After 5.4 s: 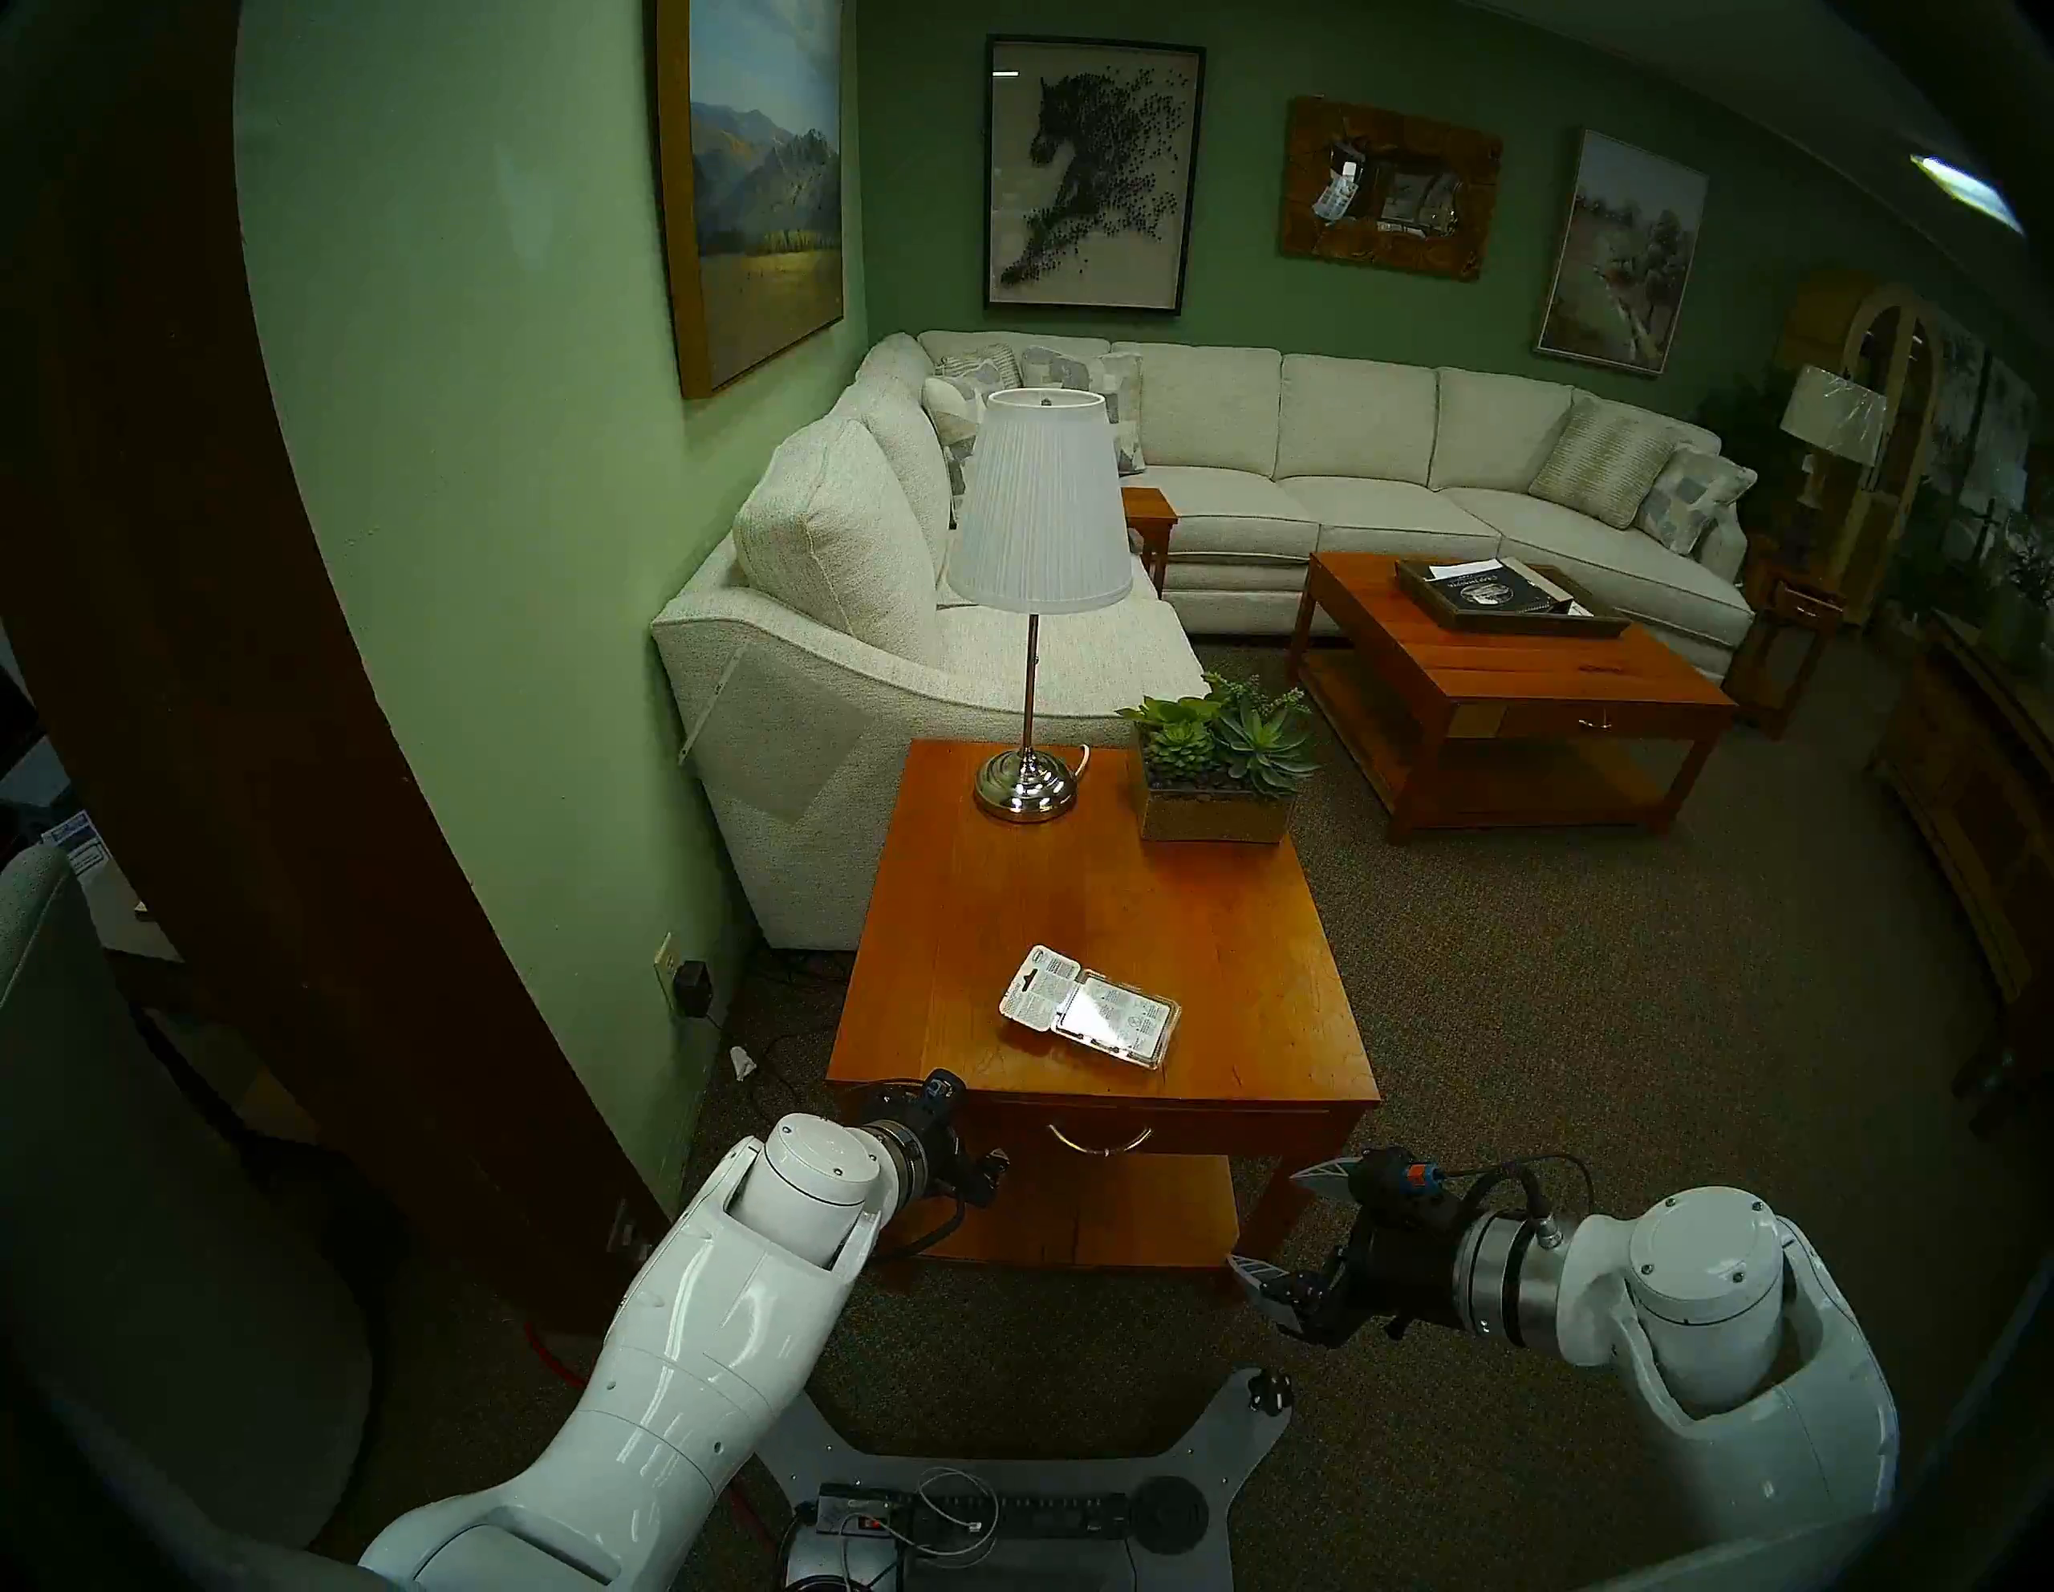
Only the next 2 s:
robot's left gripper: (911, 1096)/(974, 1141) (948, 1107)/(1009, 1154) (957, 1170)/(1014, 1227) (882, 1145)/(937, 1209) unknown

